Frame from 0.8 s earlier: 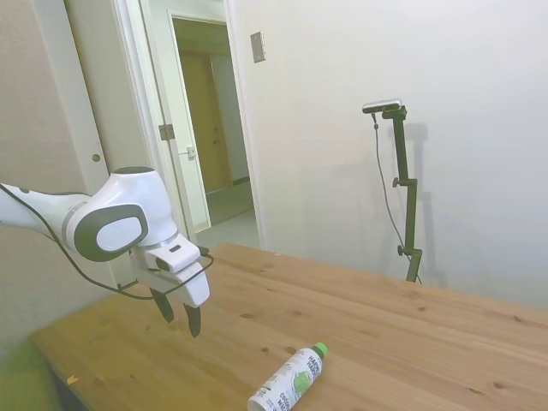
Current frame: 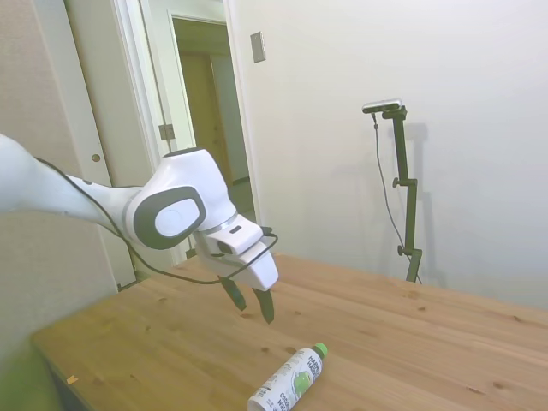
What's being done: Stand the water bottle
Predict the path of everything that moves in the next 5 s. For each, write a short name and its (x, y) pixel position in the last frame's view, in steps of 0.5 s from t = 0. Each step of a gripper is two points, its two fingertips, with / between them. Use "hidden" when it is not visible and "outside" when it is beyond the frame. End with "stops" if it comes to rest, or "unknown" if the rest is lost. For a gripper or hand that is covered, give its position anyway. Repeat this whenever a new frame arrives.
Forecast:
coconut water bottle with green cap: (289, 380) (289, 380) (289, 380) (289, 380) (289, 380) (298, 364) (313, 336) (328, 309) (345, 290) (364, 282) (373, 281)
gripper: (271, 318)/(246, 307) (307, 327)/(281, 316) (323, 345)/(297, 333) (328, 356)/(302, 344) (331, 360)/(304, 348) (327, 360)/(311, 352) (323, 345)/(316, 341) (349, 286)/(344, 282) (371, 261)/(367, 257) (385, 250)/(383, 246) (389, 239)/(387, 235)

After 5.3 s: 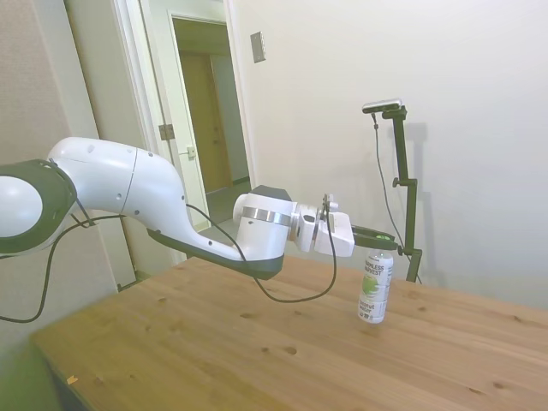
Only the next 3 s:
coconut water bottle with green cap: (376, 281) (381, 283) (387, 286) (387, 289) (381, 289) stops
gripper: (391, 243)/(389, 240) (402, 240)/(401, 236) (399, 249)/(398, 244) (399, 252)/(397, 248) (399, 258)/(396, 249) (375, 218)/(367, 205) (344, 201)/(333, 193)

